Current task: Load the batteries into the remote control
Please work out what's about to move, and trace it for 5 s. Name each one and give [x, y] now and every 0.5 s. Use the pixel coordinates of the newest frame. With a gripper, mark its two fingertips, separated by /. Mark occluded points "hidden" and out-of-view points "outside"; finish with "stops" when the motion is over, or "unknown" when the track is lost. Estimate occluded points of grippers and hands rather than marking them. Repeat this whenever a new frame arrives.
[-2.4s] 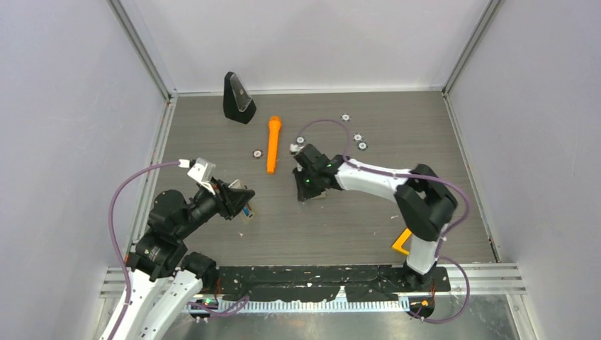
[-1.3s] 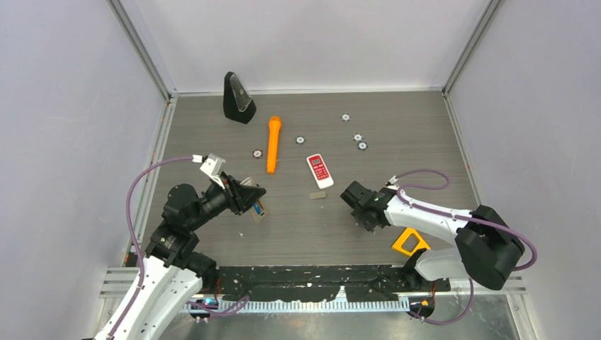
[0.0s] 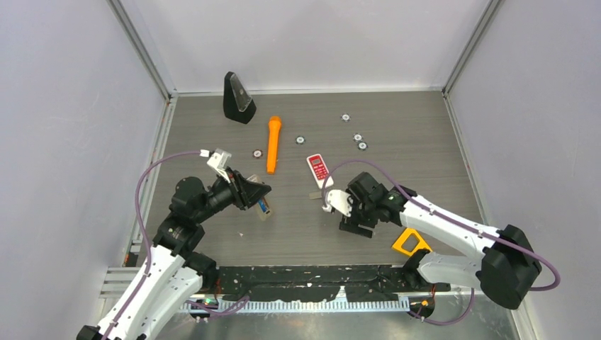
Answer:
small battery: hidden hidden hidden hidden hidden hidden [287, 195] [278, 202] [276, 201] stops
robot's right gripper: [358, 230]/[362, 208] [358, 219]/[358, 204] [351, 211]/[352, 208] [346, 214]/[347, 206] [345, 211]/[345, 209] [315, 174]/[316, 174] [283, 186]/[284, 185] [273, 191]/[274, 190] [272, 191]/[274, 190] [273, 191]/[274, 190] [269, 195]/[273, 191]

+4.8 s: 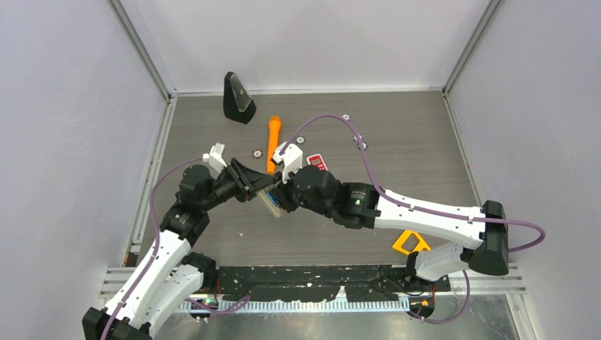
beige remote control: [268, 197] [267, 196] [269, 189] [269, 181] stops
small battery: [274, 198] hidden [274, 191] [273, 182] stops
robot's left gripper: [272, 180]/[274, 177] [272, 179]/[273, 176] [272, 171]/[273, 168] [269, 161]/[271, 159] stops
robot's right gripper: [271, 192]/[273, 190] [266, 198]/[276, 189] [275, 182]/[301, 172] [281, 177]/[301, 188] [266, 181]/[284, 198] [265, 175]/[282, 193] [266, 173]/[278, 189] [267, 175]/[277, 190] [264, 175]/[273, 189] [264, 174]/[272, 188] [266, 170]/[276, 186]

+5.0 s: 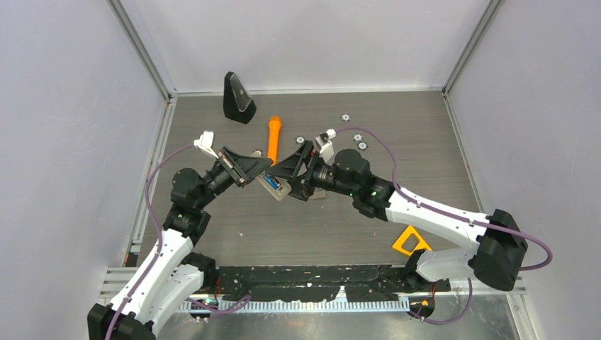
beige remote control: [271, 181] [264, 179] [261, 186] [261, 187] [262, 188] [263, 187] [263, 187] [260, 187] stops
small battery: [274, 182] [268, 181] [266, 188] [266, 189] [267, 190] [267, 189] [267, 189] [264, 189] stops
robot's left gripper: [270, 160]/[270, 158] [263, 161]/[264, 159] [260, 169]/[262, 167] [260, 174]/[261, 172] [261, 173]/[263, 170] [262, 171]/[263, 168] [262, 171]/[264, 169] [259, 172]/[261, 169] stops
robot's right gripper: [267, 170]/[276, 186] [328, 155]/[348, 159] [325, 196]/[341, 190] [317, 200]/[333, 198] [316, 192]/[330, 190] [317, 189]/[327, 189] [316, 199]/[324, 200] [315, 199]/[332, 192] [314, 205]/[325, 193] [317, 201]/[321, 195] [319, 199]/[323, 194]

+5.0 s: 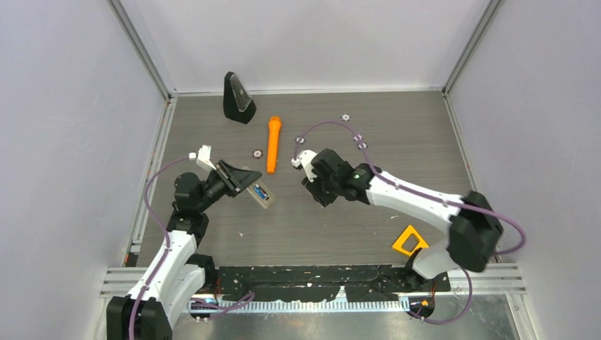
beige battery cover: [317, 201] [287, 199] [281, 195] hidden hidden hidden hidden hidden hidden hidden hidden
robot's right gripper: [316, 198]/[321, 192] [292, 210]/[297, 203] [282, 203]/[288, 197] [274, 205]/[281, 199] [272, 202]/[278, 196] [273, 204]/[279, 198] [271, 202]/[277, 196] [271, 202]/[277, 196] [270, 205]/[278, 197] [268, 210]/[280, 198] [273, 206]/[289, 193]

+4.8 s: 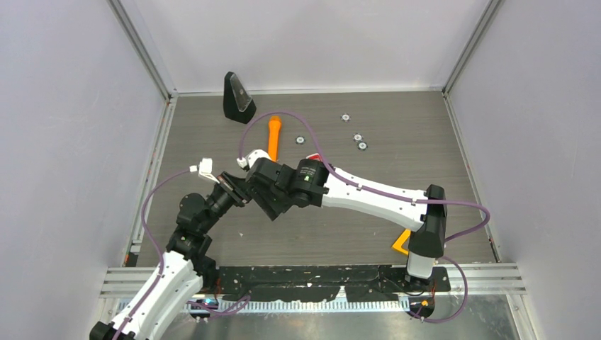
beige remote control: hidden [262, 201] [261, 205] [259, 208] [260, 211] [274, 215] [291, 213] [293, 207] [292, 210] stops
beige battery cover: hidden [308, 280] [312, 273] [312, 273] [320, 265] [332, 244] [340, 225] stops
small battery: hidden [268, 202] [267, 206] [265, 209] [266, 212] [280, 216] [297, 213] [299, 206] [298, 208] stops
robot's left gripper: [263, 179]/[265, 178] [260, 184]/[263, 182] [259, 188]/[262, 186] [256, 191]/[259, 189] [256, 193]/[259, 190] [274, 200]/[277, 196] [290, 191]/[292, 187] [287, 197]/[291, 187] [281, 205]/[288, 186] [276, 217]/[285, 195] [274, 227]/[285, 204]
robot's right gripper: [270, 209]/[284, 195] [289, 217]/[304, 203] [301, 266]/[308, 246] [301, 269]/[306, 258] [309, 263]/[312, 258] [331, 228]/[336, 226] [340, 215]/[345, 215] [341, 214]/[346, 214] [341, 213]/[346, 213] [338, 210]/[349, 211] [335, 210]/[356, 212]

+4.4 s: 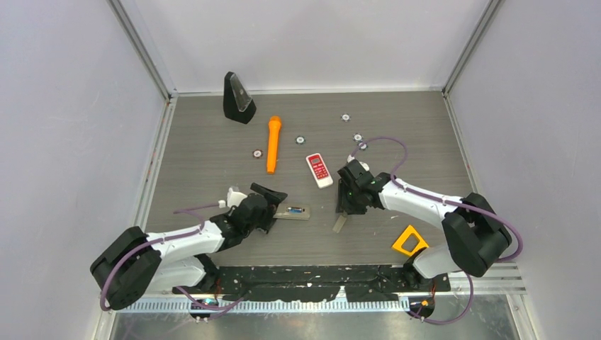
robot's left gripper: [276, 216]/[284, 195] [275, 225]/[286, 202] [268, 237]/[281, 213] [265, 238]/[280, 216] [265, 235]/[279, 215] [257, 227]/[273, 212] [238, 207]/[254, 191] [243, 204]/[258, 188] [244, 201]/[258, 186] [247, 210]/[262, 195] [261, 211]/[271, 197]
robot's right gripper: [338, 211]/[349, 212] [334, 210]/[356, 212] [339, 211]/[358, 213] [351, 217]/[364, 219] [357, 225]/[365, 226] [340, 221]/[354, 214] [346, 227]/[349, 211] [349, 234]/[347, 218] [348, 232]/[346, 222] [337, 229]/[336, 221] [308, 214]/[308, 207]

